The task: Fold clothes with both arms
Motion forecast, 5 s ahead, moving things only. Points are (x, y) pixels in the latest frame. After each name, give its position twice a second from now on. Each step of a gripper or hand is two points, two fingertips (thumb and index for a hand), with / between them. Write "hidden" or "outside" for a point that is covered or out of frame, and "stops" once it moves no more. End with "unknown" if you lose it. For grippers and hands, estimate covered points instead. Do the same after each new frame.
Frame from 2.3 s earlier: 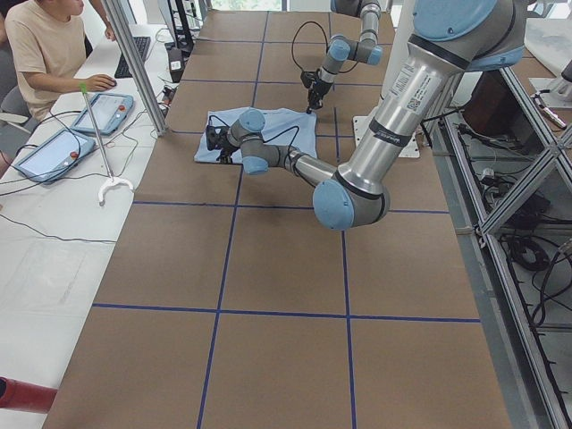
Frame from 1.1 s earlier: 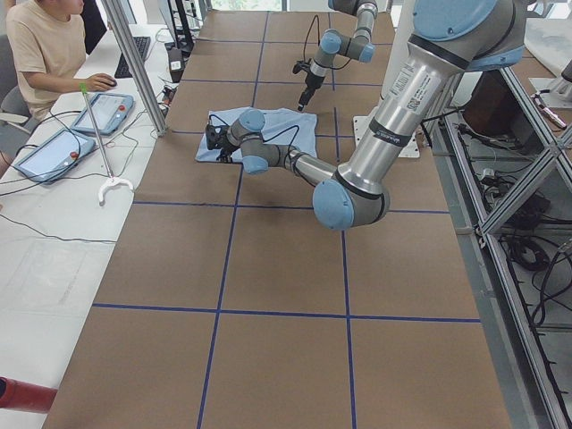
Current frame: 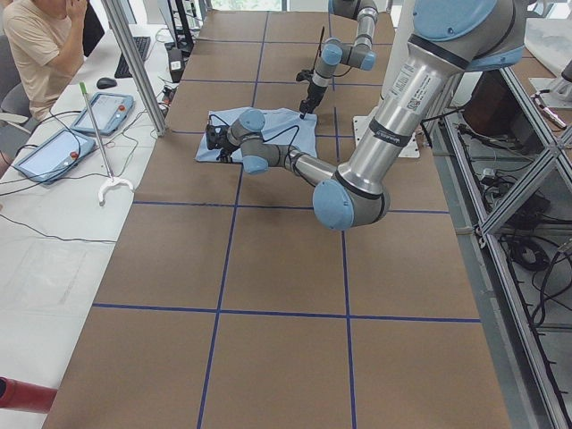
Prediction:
human hand on the left: (73, 2)/(81, 0) (79, 9)/(86, 6) (84, 16)/(90, 12) (98, 54)/(105, 55) (106, 75)/(114, 79) (107, 77)/(115, 81) stops
human hand on the right: outside outside outside outside outside outside outside outside (161, 46)/(170, 49) (158, 40)/(166, 43) (151, 28)/(158, 31)
robot's left gripper: (219, 159)/(218, 149) (219, 160)/(218, 150) (219, 160)/(218, 150) (231, 153)/(229, 142) (279, 154)/(276, 143) (309, 160)/(304, 150) (316, 163)/(312, 154) (319, 164)/(316, 157) (318, 159)/(318, 159) (327, 133)/(327, 133) (337, 110)/(337, 110)
robot's right gripper: (302, 119)/(309, 115) (305, 118)/(306, 118) (305, 117)/(306, 116) (306, 113)/(307, 113) (307, 111)/(308, 111) (307, 112)/(308, 111) (308, 112)/(308, 111) (308, 112)/(308, 111) (308, 112)/(308, 111) (315, 106)/(315, 106) (320, 92)/(321, 92)

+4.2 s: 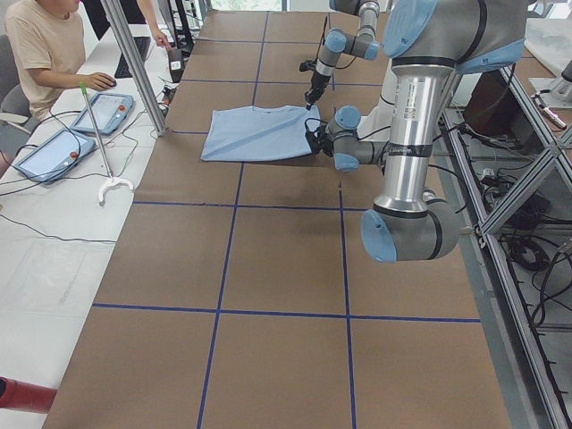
human hand on the right: (161, 46)/(170, 49) (154, 34)/(162, 37) (148, 22)/(154, 26) (141, 10)/(147, 14) outside outside outside outside (155, 39)/(160, 43) (154, 42)/(159, 46) (153, 45)/(158, 49)
robot's left gripper: (320, 149)/(320, 149) (338, 118)/(338, 118) (324, 111)/(324, 110) (296, 121)/(296, 121) (273, 131)/(273, 130) (230, 159)/(230, 158) (220, 164)/(218, 144) (222, 172)/(225, 151) (198, 212)/(209, 190) (172, 258)/(191, 233) (202, 266)/(218, 239)
robot's right gripper: (309, 110)/(309, 110) (322, 97)/(322, 97) (306, 92)/(307, 92) (277, 95)/(278, 95) (263, 104)/(263, 104) (237, 113)/(242, 112) (226, 103)/(239, 101) (238, 91)/(246, 86) (243, 54)/(245, 47) (253, 16)/(253, 8) (261, 13)/(260, 5)

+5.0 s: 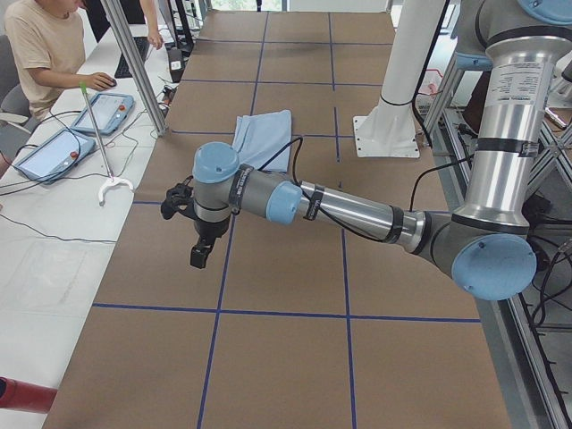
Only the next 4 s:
human hand on the right: (153, 46)/(158, 49) (150, 40)/(155, 45) (147, 35)/(151, 40) outside outside outside outside outside outside
robot's left gripper: (201, 265)/(216, 238) (207, 274)/(222, 246) (207, 282)/(226, 256) (211, 297)/(230, 270) (207, 291)/(227, 265) (208, 290)/(228, 263) (214, 295)/(229, 266) (223, 291)/(234, 260) (219, 288)/(230, 257)
robot's right gripper: (261, 13)/(260, 5) (262, 13)/(261, 5) (265, 15)/(265, 6) (267, 15)/(267, 7) (270, 17)/(269, 9) (276, 16)/(275, 9) stops

